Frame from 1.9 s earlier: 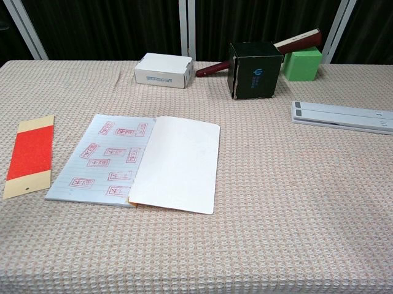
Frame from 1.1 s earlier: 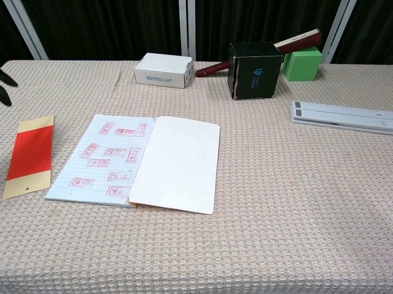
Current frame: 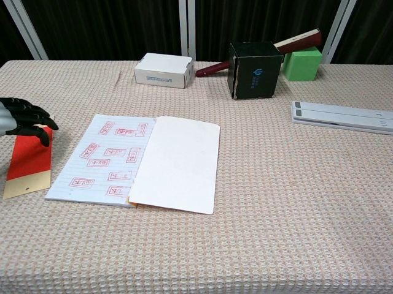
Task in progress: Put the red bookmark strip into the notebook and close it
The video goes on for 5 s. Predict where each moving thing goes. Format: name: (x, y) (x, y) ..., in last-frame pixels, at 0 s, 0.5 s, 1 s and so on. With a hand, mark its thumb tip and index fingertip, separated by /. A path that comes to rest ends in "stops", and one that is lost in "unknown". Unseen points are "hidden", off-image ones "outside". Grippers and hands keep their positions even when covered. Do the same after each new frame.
red bookmark strip: (31, 155) (31, 155) (26, 154) (30, 147) (89, 152) (119, 151) (122, 155) stops
silver and black robot hand: (0, 176)/(47, 146) (5, 175)/(54, 147) (5, 176)/(48, 154) (10, 167)/(52, 147) (70, 170)/(110, 154) (100, 167)/(139, 154) (101, 170)/(145, 157) (99, 168)/(144, 155) (94, 167)/(139, 154) (85, 167)/(131, 153) (76, 165)/(121, 151)

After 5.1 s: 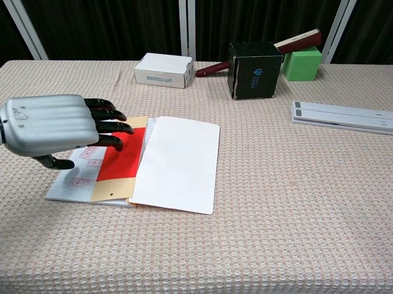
silver and black robot hand: (74, 165)/(119, 150) (112, 153)/(132, 157) (120, 169)/(138, 173) (110, 174)/(128, 177) (98, 173)/(116, 176) (93, 164)/(112, 167) (96, 116)/(114, 117) (96, 117)/(111, 118) (101, 124)/(115, 124) (110, 124)/(124, 125) (101, 151)/(130, 129)

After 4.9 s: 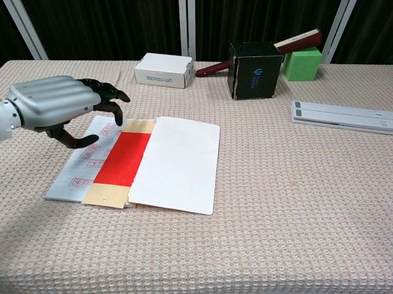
red bookmark strip: (122, 162) (122, 162) (122, 162) (122, 162) (122, 161) (123, 159) (123, 159) (124, 158) (124, 156) (125, 150) (121, 146)
white and yellow notebook: (141, 163) (141, 163) (141, 163) (141, 163) (141, 163) (141, 162) (141, 162) (141, 161) (141, 154) (136, 143) (127, 138)
silver and black robot hand: (98, 137)/(119, 125) (112, 205)/(174, 145) (114, 208)/(173, 148) (114, 210)/(174, 150) (115, 210)/(175, 150) (122, 210)/(182, 150) (134, 213)/(196, 154) (149, 209)/(206, 152) (155, 198)/(208, 145) (150, 180)/(195, 122) (140, 166)/(176, 99)

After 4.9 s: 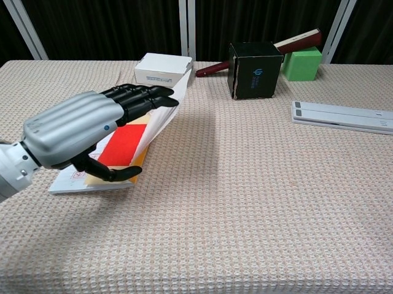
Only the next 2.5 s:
white and yellow notebook: (128, 138) (121, 134) (109, 138) (107, 150) stops
silver and black robot hand: (141, 170)/(178, 104) (136, 153)/(166, 80) (123, 141)/(146, 62) (94, 137)/(117, 67) outside outside

